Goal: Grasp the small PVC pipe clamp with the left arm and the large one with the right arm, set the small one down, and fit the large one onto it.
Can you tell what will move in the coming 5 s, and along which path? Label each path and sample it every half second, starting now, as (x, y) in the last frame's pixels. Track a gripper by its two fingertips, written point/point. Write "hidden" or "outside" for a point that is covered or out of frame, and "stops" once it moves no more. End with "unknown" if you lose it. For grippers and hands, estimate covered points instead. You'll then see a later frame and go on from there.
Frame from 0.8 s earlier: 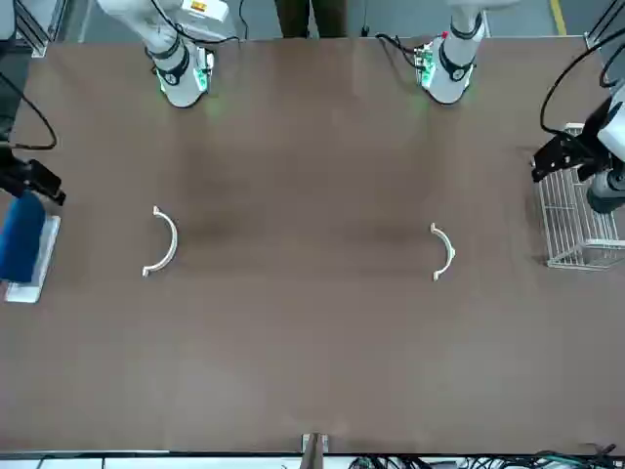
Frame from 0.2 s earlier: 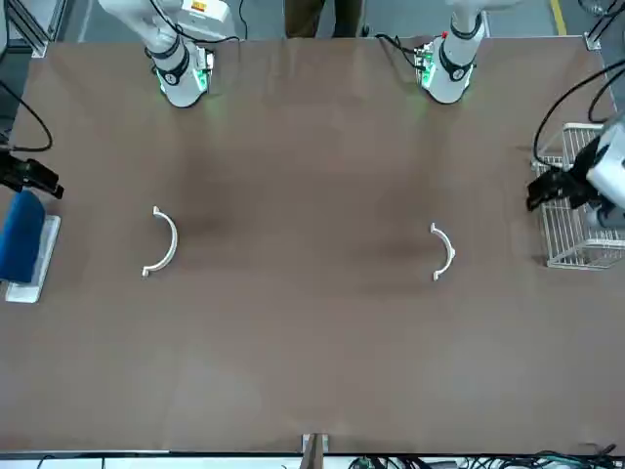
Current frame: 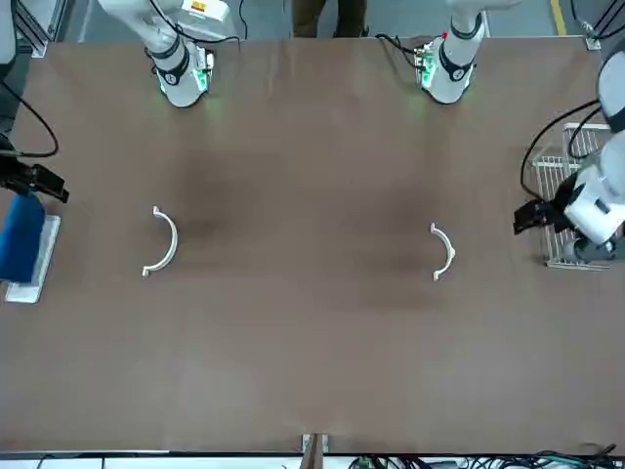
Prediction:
small white pipe clamp: (444, 251) (444, 251) (444, 251) (444, 251) (444, 251) (444, 252) (436, 256) (368, 242) (313, 235) (303, 239) (303, 244)
large white pipe clamp: (162, 241) (162, 241) (162, 241) (162, 241) (162, 241) (161, 241) (160, 240) (156, 243) (132, 246) (141, 249) (168, 251)
left gripper: (66, 200)/(54, 194) (112, 232)/(99, 225) (158, 248)/(145, 242) (172, 248)/(159, 244) (179, 246)/(168, 243) (178, 244)/(170, 242) (178, 243)/(169, 241) (175, 246)/(166, 244) (154, 250)/(143, 248) (164, 253)/(153, 250) (191, 253)/(179, 250)
right gripper: (516, 233)/(527, 226) (467, 251)/(478, 245) (441, 250)/(454, 248) (443, 252)/(456, 251) (445, 253)/(457, 253) (448, 253)/(456, 253) (439, 256)/(449, 256) (371, 242)/(381, 242) (318, 236)/(327, 236) (308, 239)/(316, 239) (317, 244)/(326, 243)

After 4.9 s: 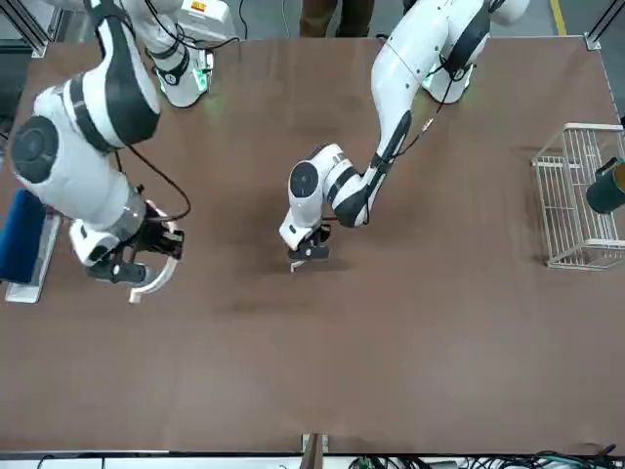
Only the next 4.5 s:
large white pipe clamp: (156, 251) (213, 249) (269, 246) (295, 246) (301, 246) (306, 247) stops
left gripper: (180, 254)/(168, 251) (236, 250)/(225, 248) (293, 247)/(283, 245) (317, 245)/(308, 244) (321, 246)/(311, 244) (324, 246)/(315, 245) (327, 248)/(316, 246) (331, 251)/(316, 248) (262, 271)/(245, 263) (136, 262)/(120, 252)
right gripper: (307, 243)/(315, 243) (356, 247)/(367, 244) (406, 251)/(419, 245) (443, 235)/(457, 228) (472, 208)/(486, 199) (501, 180)/(515, 171) (514, 170)/(527, 160) stops

